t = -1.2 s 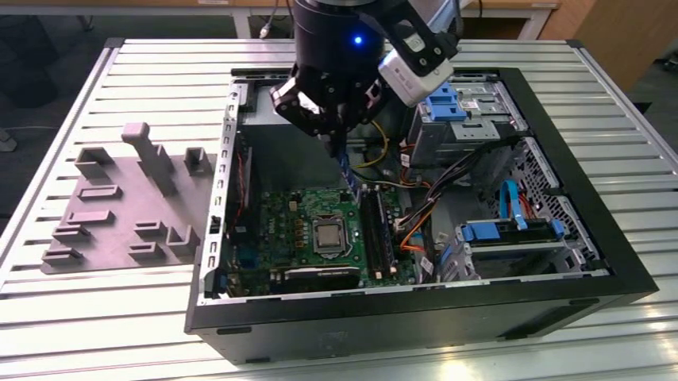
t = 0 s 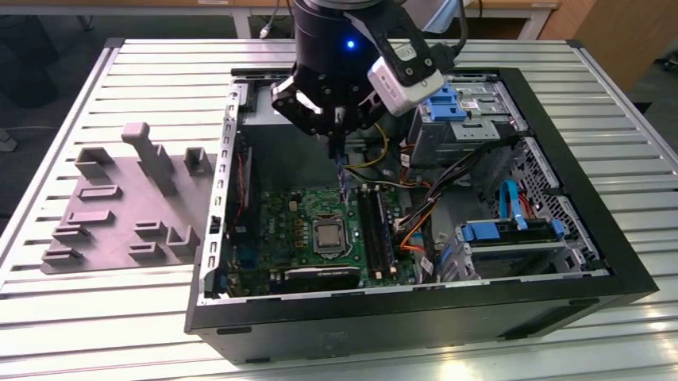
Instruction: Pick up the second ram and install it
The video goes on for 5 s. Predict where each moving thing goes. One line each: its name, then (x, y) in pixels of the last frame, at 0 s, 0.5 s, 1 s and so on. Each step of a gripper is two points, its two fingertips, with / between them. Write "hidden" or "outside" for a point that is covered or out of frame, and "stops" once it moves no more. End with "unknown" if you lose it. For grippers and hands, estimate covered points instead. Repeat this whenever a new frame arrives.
blue RAM stick: (340, 158) (343, 158) (346, 159) (348, 160) (349, 160) (349, 160) (351, 162) (353, 165) (357, 169) (361, 174) (364, 179)
gripper: (338, 167)/(335, 167) (344, 167)/(340, 168) (347, 168)/(344, 168) (347, 167)/(344, 168) (347, 168)/(344, 168) (347, 168)/(344, 169) (350, 169)/(346, 169) (354, 171)/(350, 171) (358, 174)/(354, 174) (363, 177)/(359, 177) (365, 181)/(362, 181)

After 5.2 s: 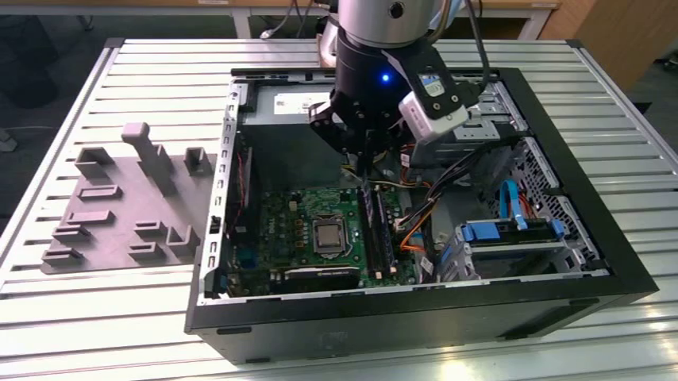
blue RAM stick: (366, 181) (366, 182) (366, 183) (366, 184) (366, 186) (368, 190) (371, 196) (371, 200) (371, 204) (371, 208) (372, 211)
gripper: (365, 183)/(362, 183) (365, 184)/(362, 184) (365, 184)/(362, 185) (365, 184)/(362, 185) (365, 187)/(362, 187) (368, 190)/(365, 191) (372, 194)/(369, 194) (372, 198)/(369, 198) (371, 201)/(368, 202) (370, 205)/(367, 205) (375, 208)/(372, 208)

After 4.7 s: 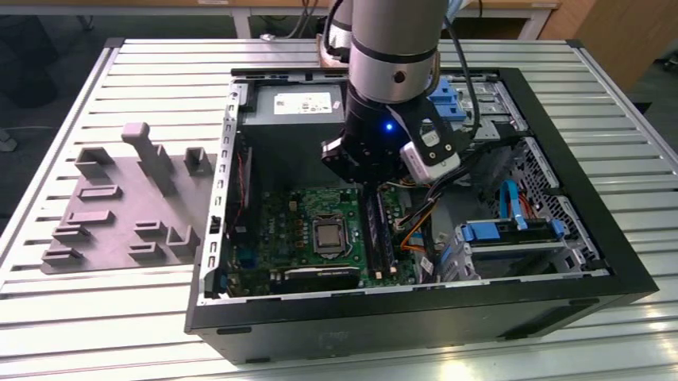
blue RAM stick: (371, 210) (373, 212) (374, 214) (374, 215) (374, 217) (375, 218) (375, 220) (375, 223) stops
gripper: (371, 206)/(368, 206) (375, 209)/(373, 209) (375, 211)/(372, 211) (375, 212)/(372, 212) (375, 215)/(372, 215) (376, 217)/(373, 217) (376, 219)/(373, 219) (376, 222)/(373, 222) stops

